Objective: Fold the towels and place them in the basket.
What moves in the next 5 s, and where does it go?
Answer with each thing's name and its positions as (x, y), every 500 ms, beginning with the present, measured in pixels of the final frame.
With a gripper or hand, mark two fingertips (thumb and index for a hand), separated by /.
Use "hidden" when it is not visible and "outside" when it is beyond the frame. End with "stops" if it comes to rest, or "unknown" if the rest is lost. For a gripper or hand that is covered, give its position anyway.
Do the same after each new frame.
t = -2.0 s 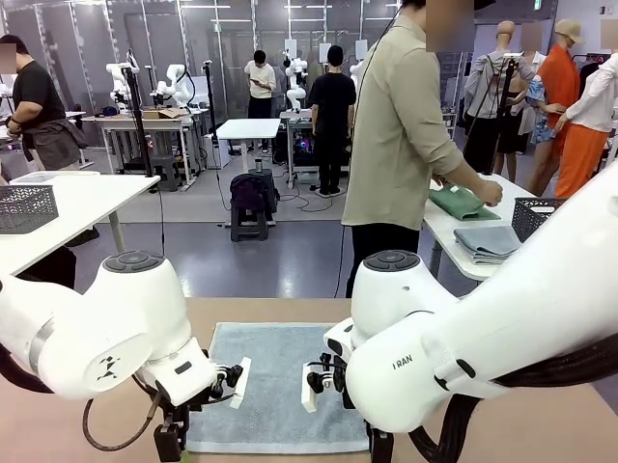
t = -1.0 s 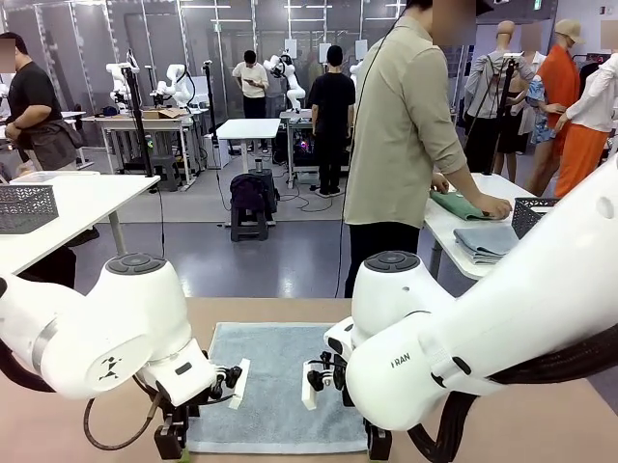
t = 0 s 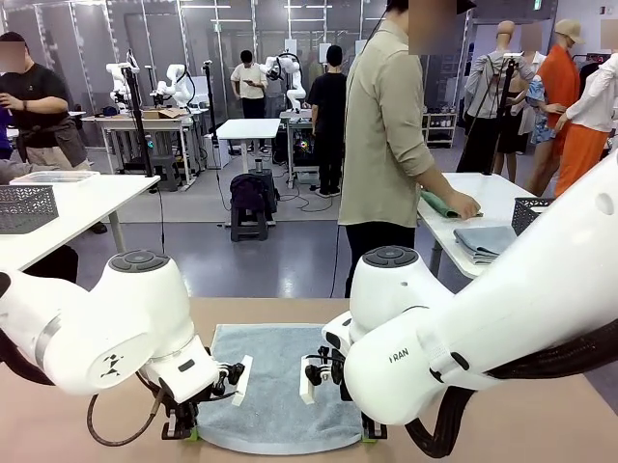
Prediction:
light blue towel: (280, 388) (280, 388) (280, 388) (280, 384) (278, 368) (276, 359) stops
dark green towel: (444, 205) (452, 202) (455, 194) (457, 202) (456, 207) (457, 207) (457, 207) (457, 207) hidden hidden hidden
hand on the left: (470, 210)/(473, 216) (459, 208)/(460, 214) (452, 207)/(450, 216) (446, 212)/(441, 222) (442, 220)/(437, 230) outside (469, 208)/(467, 215) (474, 208)/(473, 216) outside outside outside
hand on the right: outside outside (443, 173)/(456, 169) (457, 188)/(471, 188) (457, 206)/(472, 206) (456, 206)/(467, 207) outside outside outside outside outside
robot's left gripper: (191, 444)/(193, 437) (192, 441)/(193, 439) (193, 441)/(193, 439) (193, 437)/(194, 435) (186, 383)/(187, 382) (188, 361)/(188, 360) (187, 361)/(188, 360) (187, 354)/(187, 353) (198, 340)/(198, 339) (203, 330)/(204, 329) (214, 326)/(215, 325)
robot's right gripper: (367, 437)/(367, 440) (367, 438)/(368, 441) (368, 438)/(368, 441) (367, 435)/(367, 437) (360, 393)/(361, 395) (356, 369)/(356, 371) (356, 369)/(356, 371) (359, 360)/(359, 362) (353, 345)/(353, 347) (350, 334)/(350, 336) (347, 331)/(347, 332)

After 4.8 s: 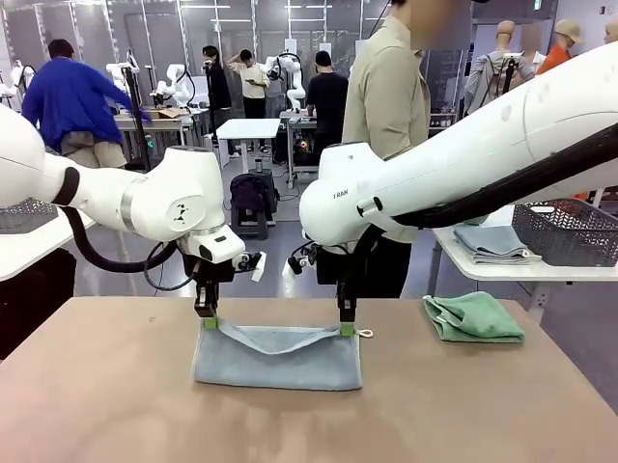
dark green towel: hidden (483, 212) (494, 224) (498, 231) (497, 235) (495, 238) (493, 241) hidden hidden hidden hidden
hand on the left: outside outside (515, 235)/(525, 240) (515, 245)/(525, 251) outside outside outside outside (383, 249)/(375, 259) outside outside
robot's left gripper: (211, 328)/(211, 327) (218, 320)/(218, 319) (223, 324)/(224, 322) (223, 323)/(225, 310) (220, 312)/(220, 295) (174, 292)/(187, 269) (136, 298)/(153, 277) (137, 305)/(156, 284) stops
robot's right gripper: (347, 331)/(347, 333) (351, 329)/(351, 330) (353, 324)/(353, 326) (353, 314)/(351, 326) (354, 300)/(349, 317) (362, 283)/(342, 292) (366, 291)/(331, 280) (369, 311)/(334, 297) (371, 312)/(335, 297) (382, 338)/(345, 318) (374, 349)/(338, 335)

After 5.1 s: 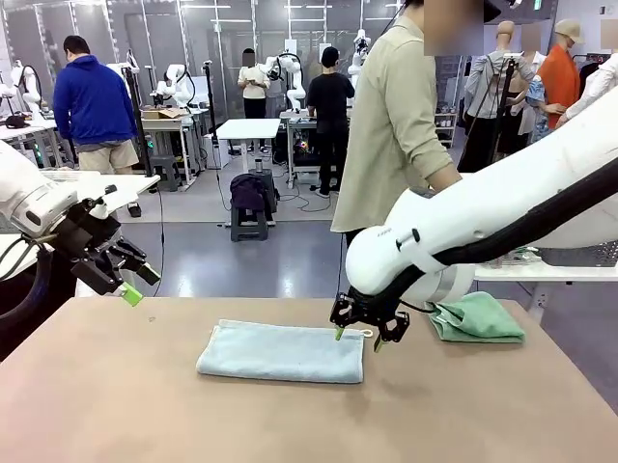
light blue towel: (283, 352) (283, 352) (283, 352) (283, 352) (283, 352) (283, 352) (287, 352) (301, 350) (306, 348) (294, 348) (279, 350)
dark grey plastic basket: (570, 232) (570, 232) (570, 232) (570, 232) hidden (490, 197) (487, 196) (487, 196) (487, 196) hidden hidden
hand on the left: outside outside outside outside outside outside outside (480, 196)/(484, 202) (515, 151)/(529, 145) outside outside
hand on the right: outside outside (475, 191)/(486, 193) outside (476, 188)/(488, 189) (455, 180)/(464, 179) (454, 176)/(465, 175) (454, 177)/(466, 176) (452, 177)/(465, 176) outside outside
robot's right gripper: (374, 349)/(339, 337) (372, 350)/(338, 341) (369, 353)/(335, 345) (360, 356)/(340, 351) (358, 355)/(345, 352) (353, 354)/(352, 353) (353, 353)/(352, 353) (372, 340)/(371, 340) (368, 326)/(367, 326) (340, 304)/(338, 304) (286, 314)/(284, 315)

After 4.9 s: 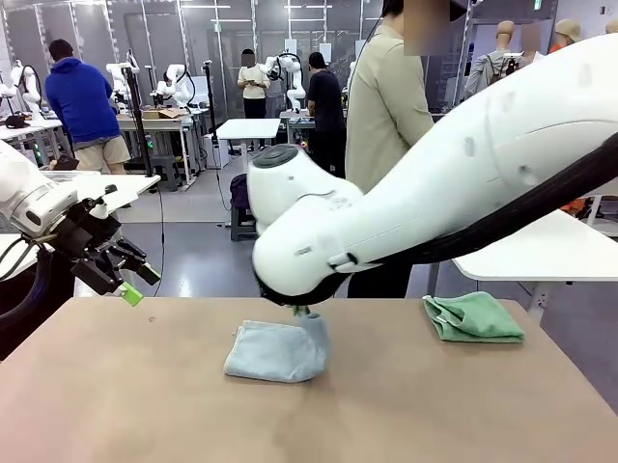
hand on the left: outside outside outside outside outside (397, 238)/(389, 245) (405, 240)/(397, 247) (410, 254)/(400, 261) (407, 270)/(394, 276) (401, 275)/(387, 280) outside
robot's right gripper: (296, 311)/(294, 311) (259, 326)/(257, 326) (248, 333)/(243, 334) (252, 328)/(228, 330) (278, 304)/(258, 303) (327, 285)/(306, 279) (336, 296)/(315, 290) (335, 296)/(314, 290) (335, 296)/(314, 290) (331, 307)/(311, 301) (318, 336)/(298, 329)

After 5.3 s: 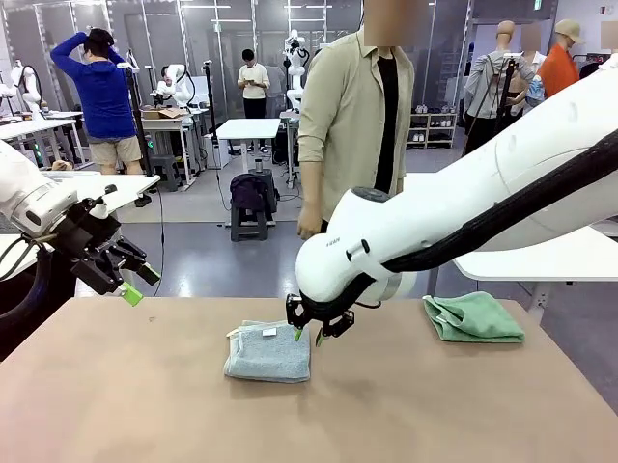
light blue towel: (268, 351) (268, 351) (268, 351) (268, 351) (275, 349) (328, 329) (394, 307) (428, 294) (439, 284) (443, 284) (445, 285)
hand on the left: (316, 234)/(306, 241) (289, 241)/(282, 248) (263, 247)/(259, 256) (267, 250)/(266, 259) (285, 250)/(283, 259) (294, 253)/(291, 261) (295, 253)/(292, 261) (295, 253)/(293, 260) (297, 252)/(294, 260) (302, 252)/(298, 260) (310, 249)/(306, 258)
hand on the right: outside outside (374, 231)/(377, 241) (367, 234)/(369, 244) outside outside outside (391, 248)/(392, 257) (393, 249)/(394, 258) (397, 250)/(397, 258) (402, 252)/(402, 261)
robot's right gripper: (316, 343)/(297, 336) (315, 346)/(297, 341) (311, 347)/(293, 342) (302, 348)/(300, 347) (302, 346)/(300, 345) (341, 302)/(339, 302) (398, 276)/(396, 276) (432, 258)/(431, 258) (445, 251)/(443, 251) (448, 252)/(446, 252) (450, 253)/(448, 253)

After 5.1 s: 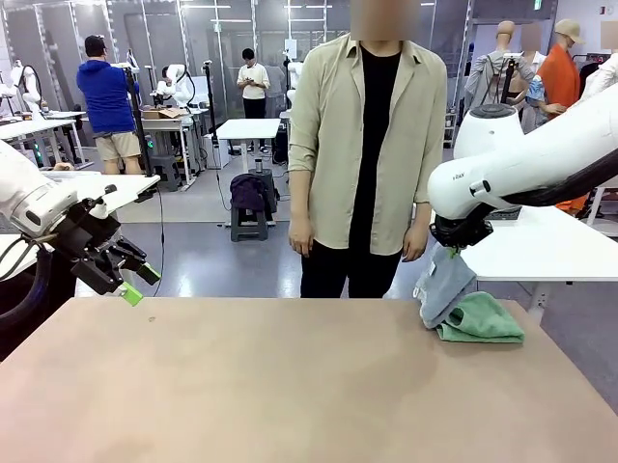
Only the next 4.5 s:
light blue towel: (445, 286) (462, 291) (463, 300) (465, 300) (465, 300) (465, 300) (465, 300) (465, 300) (471, 236) (470, 171)
light green towel: (473, 318) (473, 318) (473, 318) (473, 318) (473, 318) (473, 318) (473, 318) (473, 318) (490, 240) (495, 161)
hand on the left: (311, 249)/(308, 258) (309, 250)/(306, 258) (294, 268)/(291, 277) (274, 280)/(271, 288) (271, 285)/(268, 294) (305, 286)/(301, 294) (327, 284)/(322, 293) (323, 276)/(318, 286) (316, 291)/(308, 301) (335, 301)/(327, 312)
hand on the right: (404, 253)/(403, 261) (406, 258)/(405, 265) (392, 259)/(392, 268) (378, 263)/(379, 272) (377, 269)/(378, 278) (404, 278)/(406, 286) (442, 285)/(453, 296) (489, 291)/(518, 309) (477, 220)/(499, 227) (458, 150)/(475, 149)
robot's left gripper: (138, 302)/(156, 283) (138, 302)/(156, 283) (138, 302)/(156, 283) (138, 302)/(156, 283) (138, 302)/(156, 283) (138, 302)/(156, 283) (138, 302)/(156, 283) (138, 302)/(156, 283) (137, 302)/(155, 282) (88, 268)/(109, 251)
robot's right gripper: (454, 255)/(453, 255) (481, 272)/(479, 272) (490, 291)/(482, 291) (515, 269)/(488, 269) (552, 197)/(517, 192) (581, 191)/(541, 185) (578, 188)/(540, 182) (578, 187)/(539, 181) (579, 187)/(540, 181) outside/(591, 145)

